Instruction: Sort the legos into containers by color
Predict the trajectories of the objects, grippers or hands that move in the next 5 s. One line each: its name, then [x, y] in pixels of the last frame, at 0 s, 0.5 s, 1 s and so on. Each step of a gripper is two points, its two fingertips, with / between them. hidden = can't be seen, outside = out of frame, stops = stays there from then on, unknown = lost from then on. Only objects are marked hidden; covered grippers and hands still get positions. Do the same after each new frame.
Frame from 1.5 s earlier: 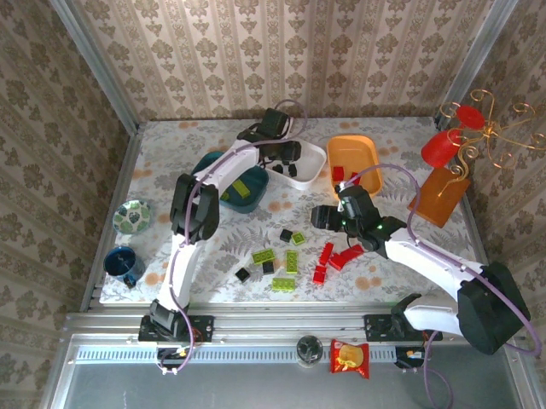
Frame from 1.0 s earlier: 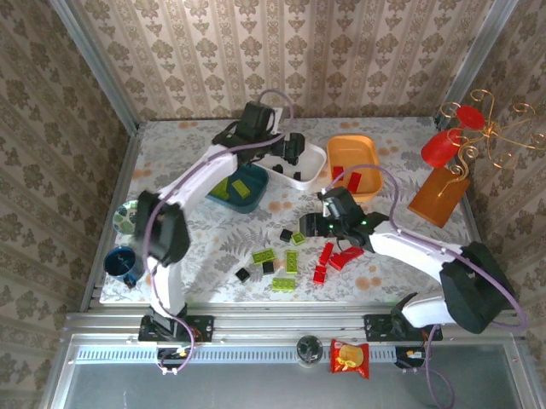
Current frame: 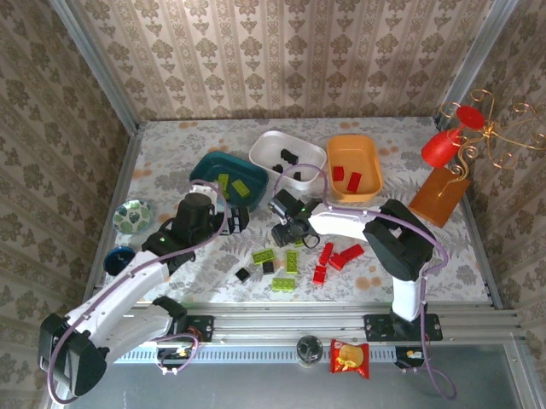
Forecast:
black square lego: [286, 235] hidden hidden hidden hidden [296, 153] stops
robot's left gripper: [213, 210]/[243, 210] [210, 215]/[239, 214] [198, 235]/[227, 231] [200, 238]/[229, 233] [210, 247]/[237, 245] [227, 268]/[251, 270] [231, 276]/[247, 280] [236, 271]/[244, 274] [222, 207]/[231, 207] [230, 177]/[238, 177] [237, 169]/[245, 169]
robot's right gripper: [281, 238]/[295, 231] [281, 231]/[290, 226] [238, 188]/[248, 184] [272, 159]/[282, 158] [284, 150]/[304, 151] [298, 171]/[318, 172] [304, 174]/[325, 175] [304, 173]/[325, 174] [307, 176]/[328, 178] [313, 183]/[334, 185] [314, 187]/[336, 189]

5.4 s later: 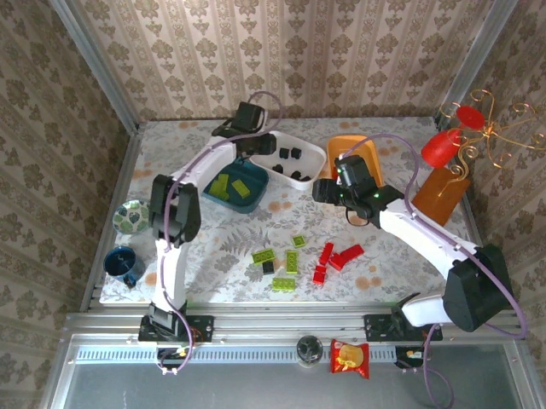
small green lego: [299, 240] [299, 240] [299, 240] hidden hidden [244, 193] [243, 199] stops
robot's left gripper: [264, 145]/[272, 146] [259, 149]/[283, 150] [238, 211]/[266, 215] [215, 234]/[243, 233] [207, 234]/[236, 232] [201, 239]/[230, 237] [225, 246]/[252, 248] [281, 249]/[298, 259] [288, 259]/[303, 270] [290, 259]/[296, 265] [282, 177]/[290, 180]
robot's right gripper: [318, 189]/[339, 190] [320, 189]/[342, 191] [293, 224]/[315, 220] [291, 242]/[306, 238] [274, 217]/[282, 215] [234, 182]/[245, 178] [246, 180]/[267, 174] [321, 208]/[343, 208] [328, 201]/[351, 202] [331, 197]/[354, 199] [332, 198]/[355, 200]

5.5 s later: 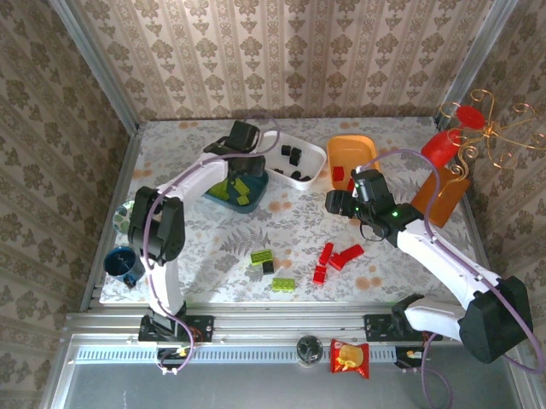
long green lego: [262, 256] hidden hidden hidden hidden hidden [235, 193] [245, 196] stops
robot's left gripper: [252, 164]/[260, 166] [225, 171]/[246, 170] [212, 166]/[242, 165] [184, 196]/[215, 192] [186, 201]/[216, 197] [194, 223]/[222, 218] [206, 234]/[233, 231] [247, 251]/[270, 257] [264, 262]/[278, 269] [264, 260]/[271, 264] [277, 160]/[285, 162]
robot's right gripper: [331, 198]/[354, 201] [289, 227]/[315, 221] [251, 259]/[272, 238] [255, 264]/[268, 242] [265, 250]/[271, 242] [262, 206]/[269, 201] [225, 178]/[244, 170] [265, 175]/[289, 170] [292, 194]/[316, 190] [301, 190]/[327, 187] [319, 194]/[345, 195]

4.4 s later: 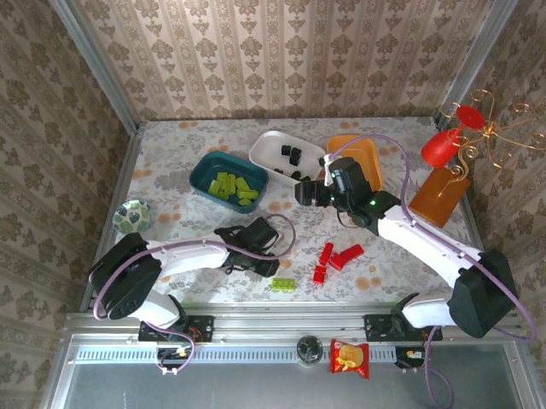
long red lego: [326, 253] [326, 253] [326, 253] [326, 253] [326, 253] [331, 241] [341, 193] [351, 189] stops
small red lego: [337, 262] [337, 262] [337, 262] [337, 262] [339, 262] [346, 264] stops
robot's left gripper: [266, 264]/[273, 267] [272, 180]/[279, 182] [286, 148]/[295, 151] [277, 137]/[304, 144] [251, 196]/[278, 206] [241, 205]/[269, 213] [241, 212]/[268, 221] [237, 213]/[264, 221] [234, 214]/[262, 222] [231, 217]/[259, 224] [230, 218]/[258, 224]
robot's right gripper: [300, 188]/[325, 185] [316, 192]/[342, 193] [325, 205]/[351, 207] [327, 233]/[350, 234] [322, 243]/[337, 243] [324, 246]/[331, 246] [340, 174]/[347, 175] [340, 161]/[361, 166] [317, 244]/[336, 241] [314, 275]/[334, 270] [317, 275]/[326, 272]

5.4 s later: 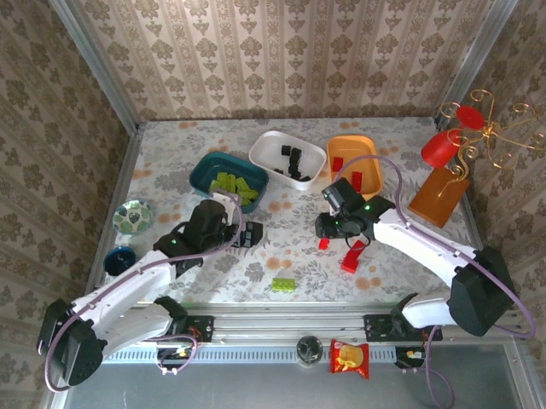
small red lego: [324, 241] hidden hidden hidden hidden hidden hidden [342, 172] stops
small red lego: [349, 265] [349, 265] [349, 265] [349, 265] [349, 265] [349, 265] [349, 265] [349, 265] [349, 261] [350, 255] [345, 203]
robot's right gripper: [320, 231]/[331, 230] [316, 236]/[341, 235] [316, 210]/[338, 212] [321, 208]/[334, 210] [323, 207]/[329, 208] [331, 192]/[337, 194] [339, 164]/[358, 171] [338, 230]/[362, 236] [341, 267]/[364, 271] [341, 263]/[352, 265] [336, 185]/[345, 189]

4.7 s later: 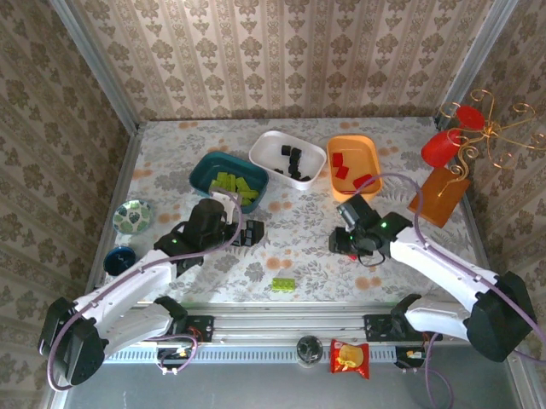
small red lego: [350, 252] [342, 170] stops
long red lego: [356, 250] [356, 250] [356, 250] [356, 250] [356, 249] [356, 249] hidden hidden [337, 170] stops
robot's left gripper: [234, 219]/[261, 225] [232, 217]/[259, 223] [230, 216]/[257, 222] [234, 216]/[261, 223] [237, 217]/[264, 223] [240, 219]/[265, 226] [243, 222]/[269, 231] [246, 229]/[271, 239] [267, 266]/[289, 285] [273, 270]/[292, 293] [274, 273]/[287, 291]
robot's right gripper: [335, 246]/[345, 247] [339, 165]/[348, 169] [341, 156]/[363, 165] [355, 233]/[380, 241] [350, 250]/[367, 254] [348, 226]/[356, 228] [348, 156]/[356, 158] [344, 154]/[367, 163] [344, 188]/[368, 197] [347, 185]/[370, 194] [348, 181]/[372, 191]

